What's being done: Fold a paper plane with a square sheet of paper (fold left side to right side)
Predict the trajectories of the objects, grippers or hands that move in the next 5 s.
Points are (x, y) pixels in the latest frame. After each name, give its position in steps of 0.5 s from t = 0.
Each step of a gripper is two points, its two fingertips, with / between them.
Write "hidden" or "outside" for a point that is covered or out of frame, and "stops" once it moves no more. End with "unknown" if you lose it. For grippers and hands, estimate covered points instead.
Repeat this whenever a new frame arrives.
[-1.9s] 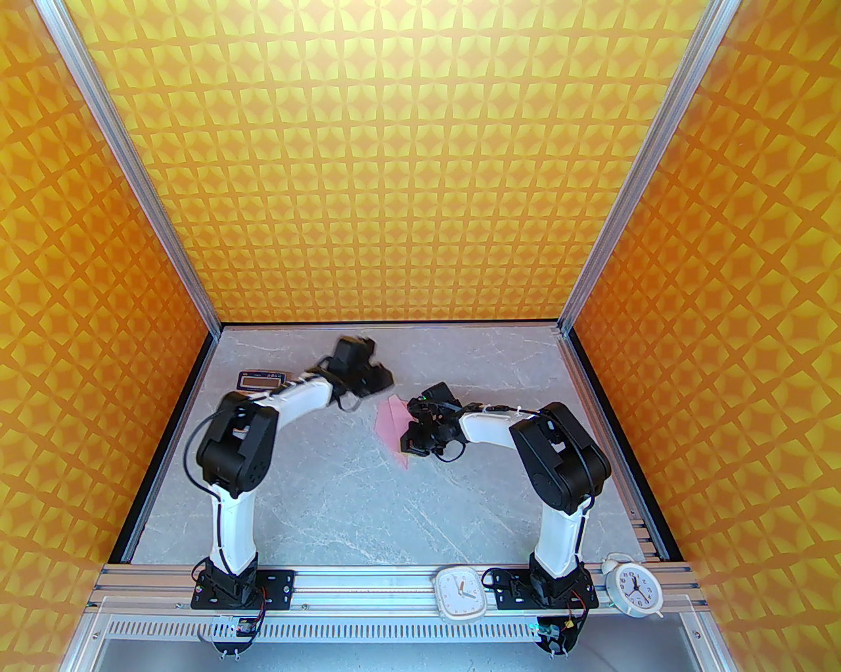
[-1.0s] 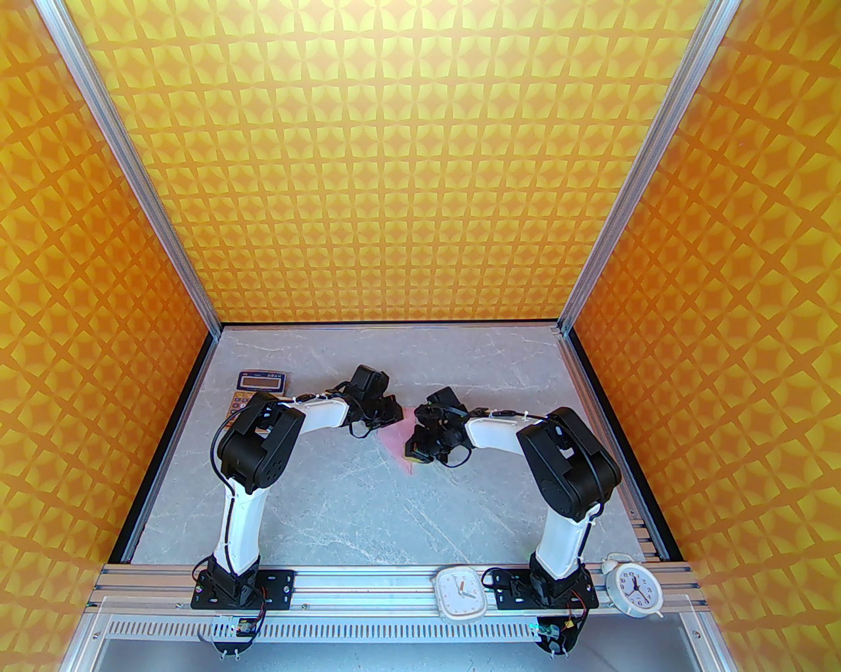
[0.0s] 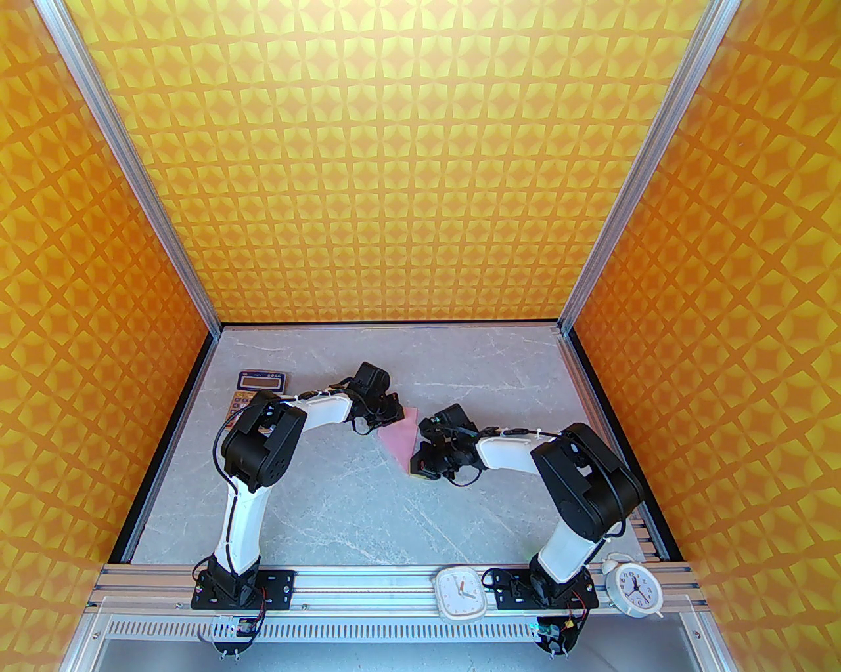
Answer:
pink folded paper: (399, 434) (398, 433) (397, 432) (398, 432) (399, 432) (400, 432) (401, 431) (407, 427) (403, 425) (384, 406) (384, 410)
left gripper: (399, 420)/(402, 415) (401, 419)/(403, 414) (387, 408)/(390, 403) (379, 424)/(384, 417) (384, 434)/(390, 427) (393, 433)/(399, 426) (403, 434)/(406, 427) (408, 434)/(411, 430) (399, 439)/(401, 435) (381, 421)/(382, 416) (396, 420)/(397, 415)
right gripper: (410, 474)/(411, 470) (415, 465)/(417, 461) (407, 436)/(408, 432) (407, 432)/(408, 428) (409, 435)/(410, 431) (409, 436)/(410, 432) (410, 435)/(411, 431) (418, 430)/(418, 425) (428, 411)/(427, 406) (443, 404)/(442, 399) (459, 407)/(457, 402)

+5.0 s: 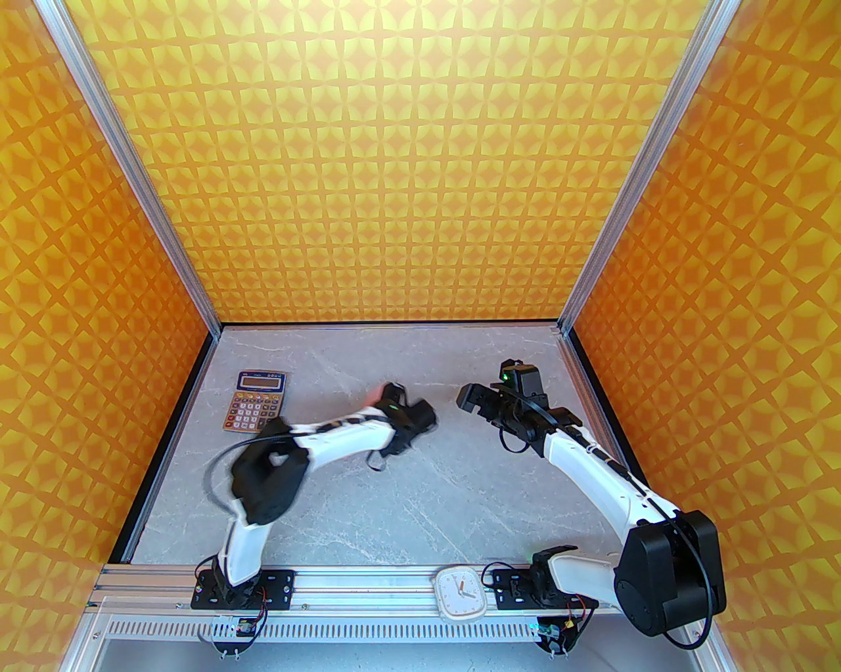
pink folded paper: (384, 410) (386, 428) (386, 431) (385, 433) (385, 436) (386, 436) (388, 436) (389, 434) (397, 432) (401, 437) (402, 437)
left gripper: (396, 420)/(397, 415) (401, 437)/(402, 432) (390, 441)/(393, 435) (380, 444)/(383, 438) (371, 448)/(374, 441) (365, 449)/(373, 441) (364, 449)/(373, 441) (365, 449)/(376, 440) (374, 450)/(386, 440) (376, 462)/(389, 450) (386, 442)/(395, 436)
right gripper: (459, 407)/(457, 402) (457, 412)/(455, 407) (443, 417)/(440, 412) (429, 422)/(426, 417) (415, 427)/(413, 421) (414, 431)/(411, 426) (409, 445)/(406, 440) (401, 442)/(398, 437) (401, 441)/(398, 436) (399, 438)/(397, 433) (413, 432)/(410, 427)

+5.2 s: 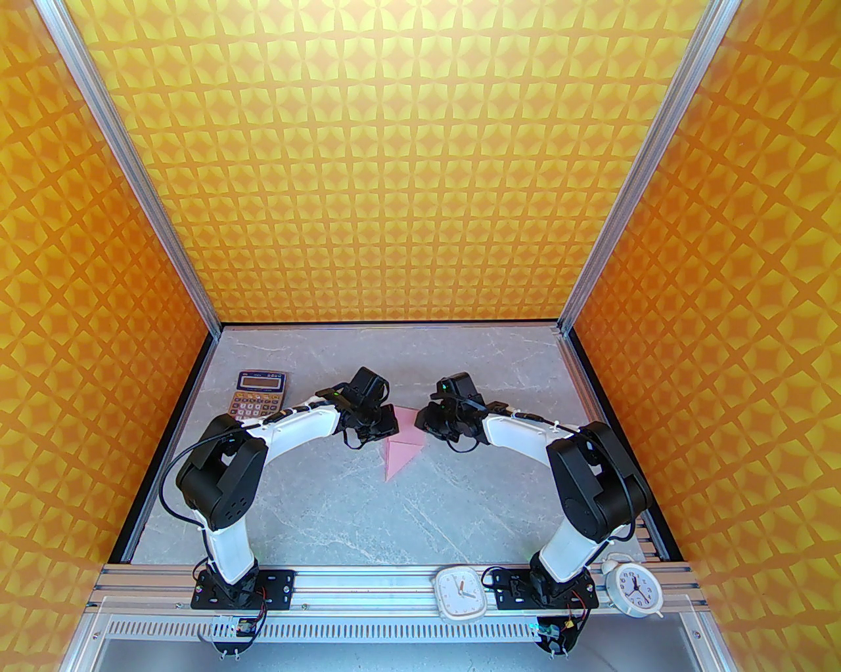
left gripper: (390, 434)/(397, 430) (392, 443)/(396, 439) (390, 447)/(394, 443) (389, 449)/(393, 445) (391, 449)/(395, 445) (392, 449)/(396, 445) (392, 449)/(396, 445) (392, 449)/(396, 445) (396, 456)/(400, 452) (400, 464)/(404, 460) (399, 476)/(403, 472)
right gripper: (418, 429)/(415, 424) (417, 435)/(414, 429) (417, 439)/(412, 432) (422, 449)/(413, 439) (423, 452)/(411, 439) (425, 451)/(414, 439) (422, 447)/(412, 437) (409, 441)/(403, 434) (410, 445)/(406, 439) stops

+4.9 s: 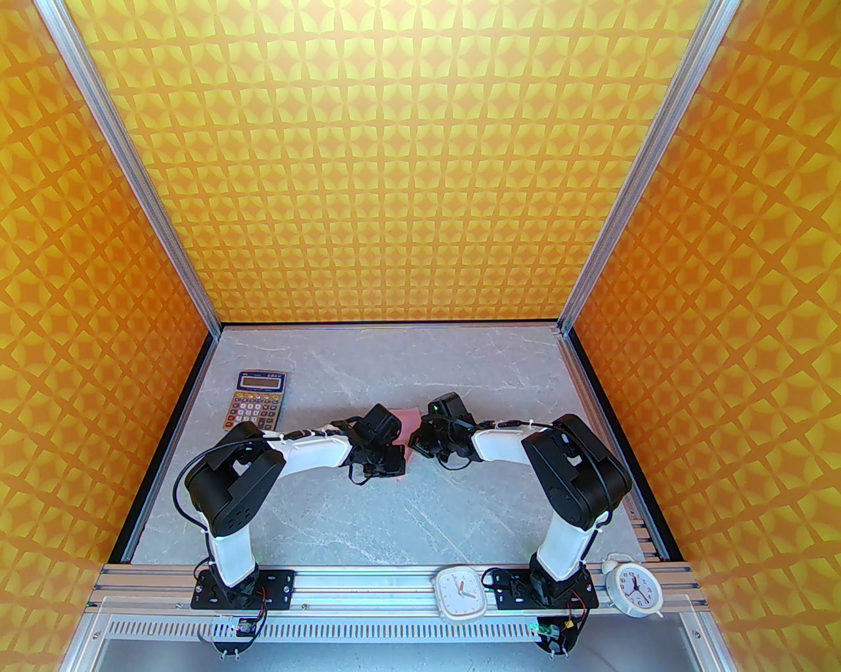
left gripper: (398, 475)/(402, 471) (400, 480)/(404, 476) (397, 483)/(402, 479) (396, 463)/(401, 459) (396, 449)/(401, 445) stops

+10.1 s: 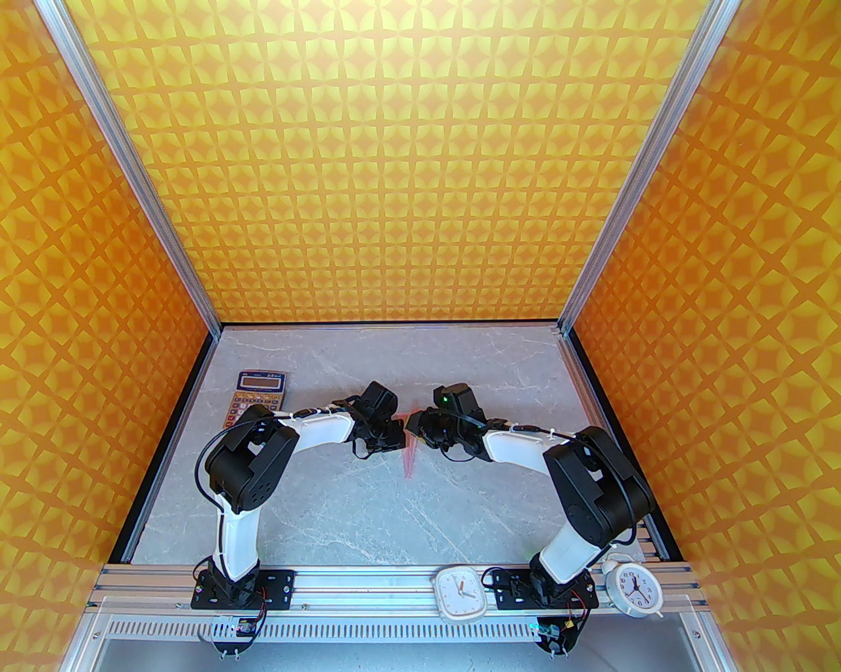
left gripper: (399, 449)/(405, 445) (399, 449)/(405, 445) (399, 449)/(404, 445) (399, 448)/(403, 443) (399, 443)/(403, 436) (398, 438)/(402, 430) (399, 437)/(403, 430) stops
right gripper: (410, 434)/(406, 428) (411, 434)/(406, 426) (412, 435)/(406, 425) (414, 438)/(405, 428) (414, 439)/(407, 430) (413, 439)/(408, 430) (413, 437)/(409, 430) (413, 438)/(409, 431) (414, 444)/(410, 438) (417, 459)/(413, 453) (418, 465)/(413, 458)

